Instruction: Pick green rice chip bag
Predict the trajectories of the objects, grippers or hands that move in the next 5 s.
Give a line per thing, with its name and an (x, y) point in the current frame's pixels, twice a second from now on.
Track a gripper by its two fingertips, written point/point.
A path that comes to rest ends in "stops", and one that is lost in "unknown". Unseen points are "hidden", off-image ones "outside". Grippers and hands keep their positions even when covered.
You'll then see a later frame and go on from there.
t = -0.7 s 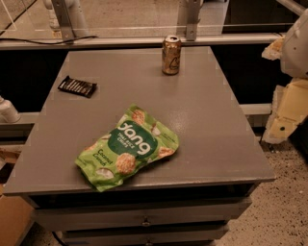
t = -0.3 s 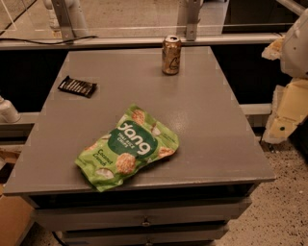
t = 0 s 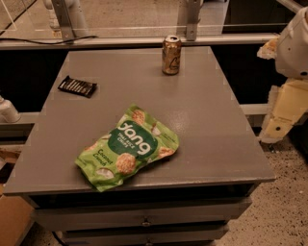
green rice chip bag: (127, 148) (127, 148) (127, 148) (127, 148) (127, 148) (127, 148) (127, 148) (127, 148) (124, 145) (122, 141) (121, 141)
robot gripper with beige fingers: (258, 55)/(264, 141) (219, 66)/(243, 151) (193, 74)/(228, 159) (173, 79)/(214, 166) (154, 84)/(200, 174) (127, 87)/(171, 174) (104, 97)/(148, 178) (90, 108)/(134, 183) (92, 121)/(125, 178) (96, 134)/(115, 168) (97, 139)/(110, 161)

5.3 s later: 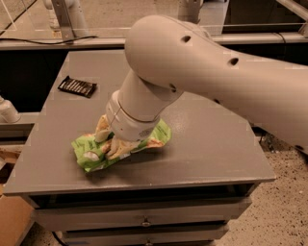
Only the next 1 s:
green rice chip bag: (121, 141) (125, 135) (139, 125)
robot gripper with beige fingers: (97, 140)/(108, 158) (102, 132)/(110, 147) (119, 115)/(124, 127)

